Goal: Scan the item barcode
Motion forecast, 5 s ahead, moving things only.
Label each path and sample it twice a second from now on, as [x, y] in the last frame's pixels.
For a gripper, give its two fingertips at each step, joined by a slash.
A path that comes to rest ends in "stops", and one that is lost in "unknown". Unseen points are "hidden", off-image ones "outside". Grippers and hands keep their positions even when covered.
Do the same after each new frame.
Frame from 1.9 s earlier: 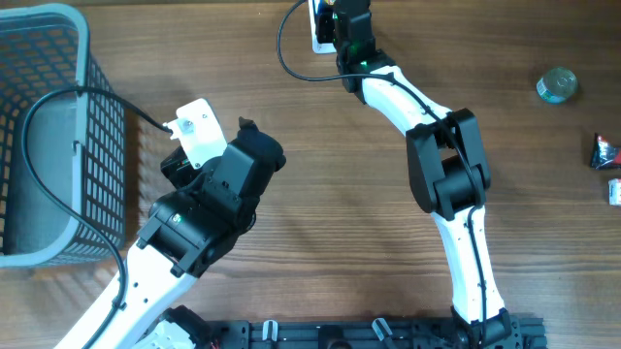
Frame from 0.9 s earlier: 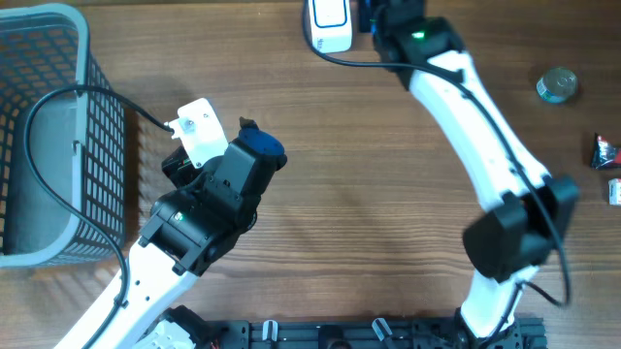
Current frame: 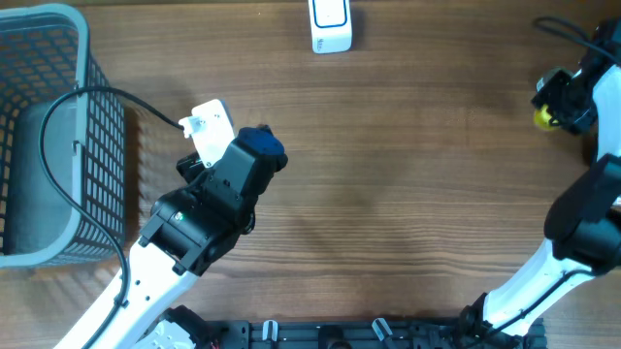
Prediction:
yellow bottle: [552, 113] [563, 137] [581, 144] [583, 141] [583, 141] hidden [583, 141] stops
robot's left gripper: [206, 150]/[259, 129] [214, 155]/[267, 135] [215, 155]/[267, 136] [214, 155]/[267, 136] [170, 144]/[228, 119] [89, 191]/[158, 164] [86, 194]/[154, 164] stops
robot's right gripper: [539, 107]/[561, 123] [552, 130]/[573, 148] [567, 135]/[600, 168] [581, 107]/[617, 142] [514, 51]/[563, 75] [467, 87]/[539, 90] [467, 154]/[531, 159] [450, 148]/[503, 163] [459, 115]/[520, 123] [487, 165]/[553, 165] [458, 176]/[512, 176]

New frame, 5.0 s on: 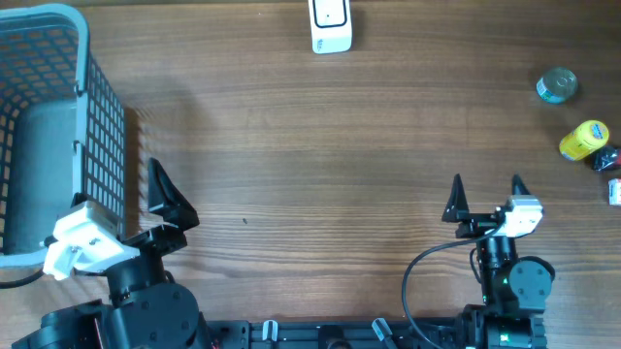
robot's left gripper: [85, 194]/[153, 164] [85, 194]/[153, 164] [104, 192]/[167, 165] [162, 167]/[178, 138] [134, 182]/[164, 161] [149, 195]/[185, 177] [154, 192]/[197, 179] [163, 189]/[209, 182] stops

